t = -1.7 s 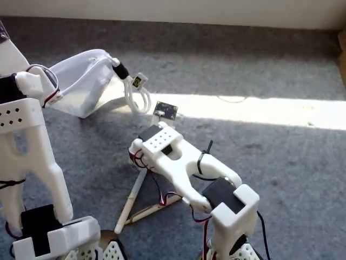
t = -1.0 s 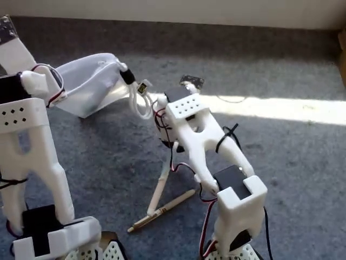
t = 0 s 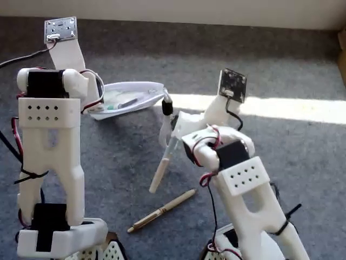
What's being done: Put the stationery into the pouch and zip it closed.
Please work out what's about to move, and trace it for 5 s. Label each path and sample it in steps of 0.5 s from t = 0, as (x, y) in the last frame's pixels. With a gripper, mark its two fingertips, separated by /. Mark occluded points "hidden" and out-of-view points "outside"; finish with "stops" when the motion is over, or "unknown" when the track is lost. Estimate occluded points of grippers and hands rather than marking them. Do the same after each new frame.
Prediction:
pastel blue and pink pen: (167, 154) (161, 122) (156, 91) (149, 76) (140, 88) (133, 96) (130, 98) (128, 100) (126, 101) stops
right gripper: (174, 120)/(181, 121) (172, 90)/(180, 90) (170, 59)/(179, 58) (163, 48)/(173, 46) (150, 67)/(160, 65) (139, 79)/(149, 78) (134, 83)/(144, 80) (129, 87)/(139, 83) (131, 96)/(141, 91) (144, 111)/(153, 108) (158, 126)/(166, 124)

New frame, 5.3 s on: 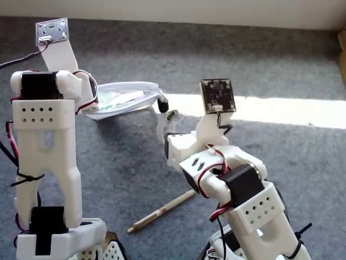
beige ballpoint pen: (162, 211) (162, 211) (162, 211) (161, 210) (162, 211) (165, 215) (171, 215) (171, 215) (170, 213) (169, 212) (169, 209)
right gripper: (166, 135)/(174, 133) (169, 163)/(178, 161) (173, 190)/(183, 189) (175, 192)/(184, 196) (176, 193)/(184, 201) (178, 192)/(186, 197) (183, 188)/(189, 192) (183, 188)/(189, 192) (183, 187)/(189, 191) (183, 185)/(189, 189) (183, 181)/(189, 185)

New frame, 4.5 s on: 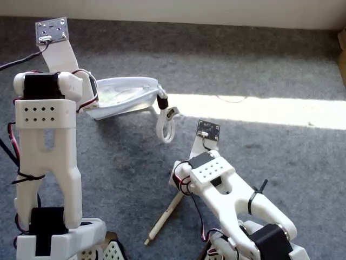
beige ballpoint pen: (169, 212) (169, 209) (170, 206) (171, 199) (172, 175) (170, 152) (154, 130) (140, 101) (138, 77) (144, 60) (140, 69)
right gripper: (183, 185)/(189, 189) (183, 181)/(189, 185) (183, 178)/(190, 181) (184, 170)/(191, 173) (189, 145)/(196, 148) (188, 121)/(195, 124) (166, 99)/(176, 98) (153, 74)/(166, 70) (155, 56)/(168, 51) (158, 38)/(172, 36) (152, 48)/(165, 46)

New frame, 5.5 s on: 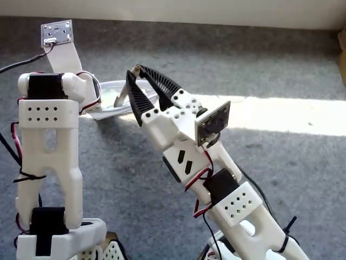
beige ballpoint pen: (126, 88) (125, 94) (126, 101) stops
right gripper: (129, 70)/(138, 66) (127, 75)/(139, 69) (129, 75)/(145, 64) (143, 69)/(146, 69) (139, 75)/(143, 75) (156, 75)/(160, 75) (163, 99)/(167, 98) (161, 104)/(171, 101) (155, 104)/(174, 99) (155, 104)/(170, 99) (157, 104)/(164, 100)

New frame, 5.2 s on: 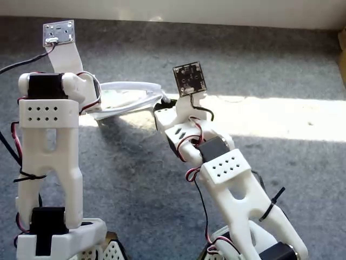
right gripper: (157, 104)/(164, 100) (155, 113)/(161, 108) (156, 112)/(162, 107) (157, 108)/(163, 104) (158, 105)/(164, 101) (156, 105)/(164, 102) (157, 107)/(163, 102) (157, 109)/(162, 103) (158, 110)/(162, 103) (159, 109)/(166, 102) (161, 105)/(179, 99)

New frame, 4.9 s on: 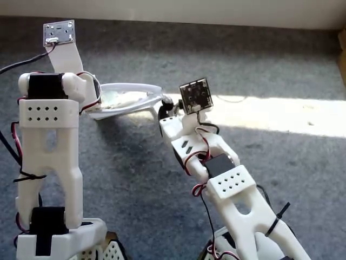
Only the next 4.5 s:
translucent white zipper pouch: (122, 101) (122, 100) (122, 101) (122, 101) (122, 101) (122, 101) (121, 102) (125, 103) (152, 106) (178, 108)
left gripper: (86, 107)/(85, 102) (86, 107)/(85, 102) (86, 107)/(85, 102) (86, 107)/(85, 102) (86, 107)/(85, 102) (86, 104)/(85, 100) (84, 101)/(84, 96) (91, 97)/(91, 93) (127, 93)/(130, 92) (164, 90)/(168, 91)
right gripper: (162, 106)/(180, 100) (161, 99)/(177, 93) (160, 110)/(180, 103) (157, 113)/(180, 104) (157, 106)/(177, 99) (159, 112)/(173, 106) (160, 126)/(170, 121) (162, 139)/(168, 135) (164, 145)/(173, 141) (167, 151)/(178, 147)

